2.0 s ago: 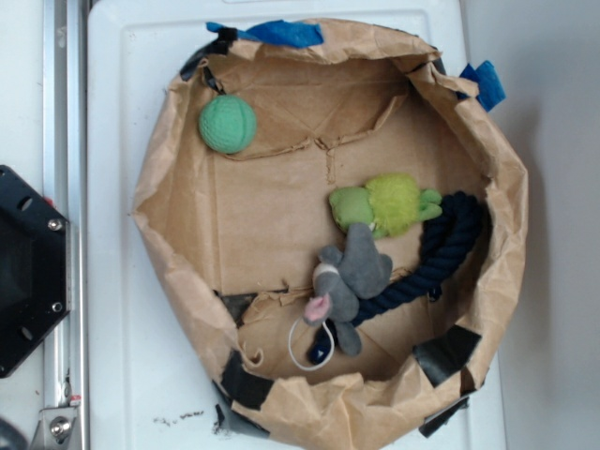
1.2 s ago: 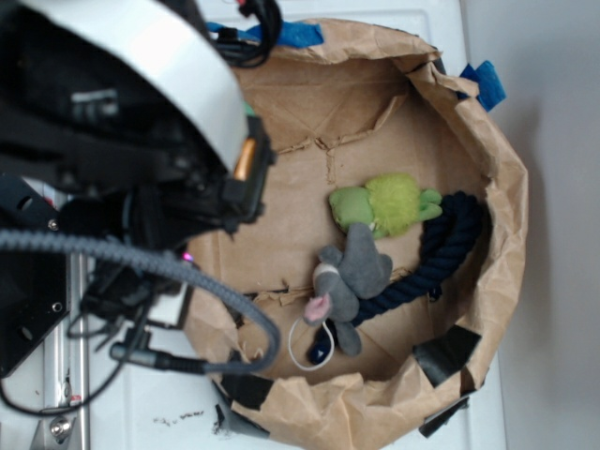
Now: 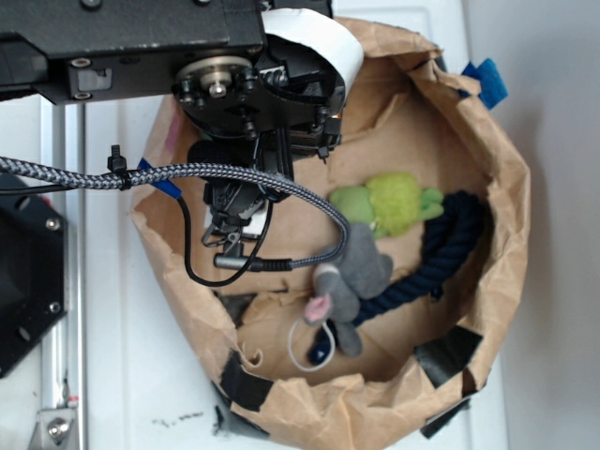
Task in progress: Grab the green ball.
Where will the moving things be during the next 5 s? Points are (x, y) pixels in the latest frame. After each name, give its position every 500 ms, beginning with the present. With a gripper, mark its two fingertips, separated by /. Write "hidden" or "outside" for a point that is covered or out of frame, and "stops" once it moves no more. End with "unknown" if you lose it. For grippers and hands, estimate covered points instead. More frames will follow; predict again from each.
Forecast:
green ball: hidden hidden (227, 124) (227, 124) (227, 124) hidden hidden (230, 118) hidden (352, 77) hidden
robot's right gripper: (270, 93)/(258, 196) (268, 96)/(260, 198) (281, 103)/(268, 200) (279, 101)/(263, 192) (270, 95)/(251, 183) (268, 78)/(250, 166) (257, 78)/(232, 160) (265, 107)/(240, 193) (295, 120)/(268, 207) (277, 99)/(251, 183) (266, 89)/(239, 172)

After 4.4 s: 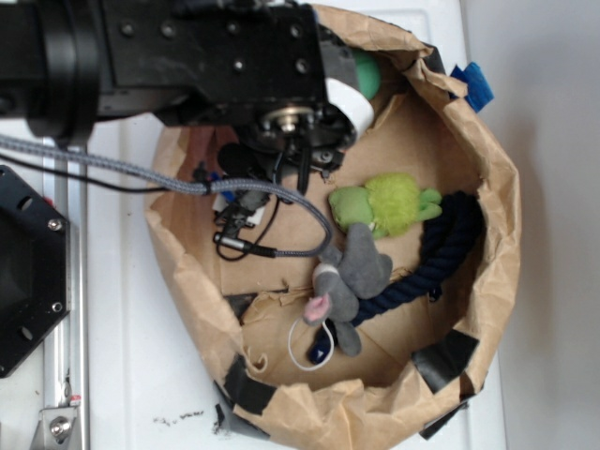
green ball: (352, 77) hidden hidden hidden (296, 82) (301, 78) hidden hidden hidden hidden (282, 120)
robot's right gripper: (283, 103)/(256, 187) (268, 93)/(240, 176) (275, 74)/(250, 159) (305, 59)/(290, 147) (320, 51)/(310, 139) (323, 33)/(314, 120) (306, 23)/(291, 107) (317, 28)/(308, 108) (316, 50)/(312, 88) (313, 63)/(310, 86) (309, 74)/(306, 97)

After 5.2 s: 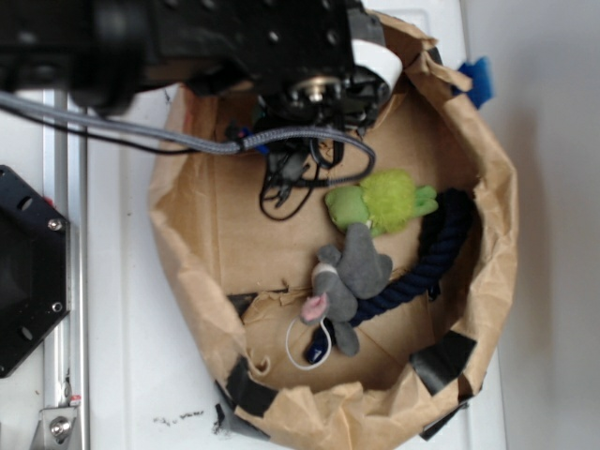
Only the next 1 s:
green ball: (282, 120) (277, 136) (272, 151)
robot's right gripper: (303, 93)/(299, 117) (294, 100)/(290, 126) (285, 120)/(283, 148)

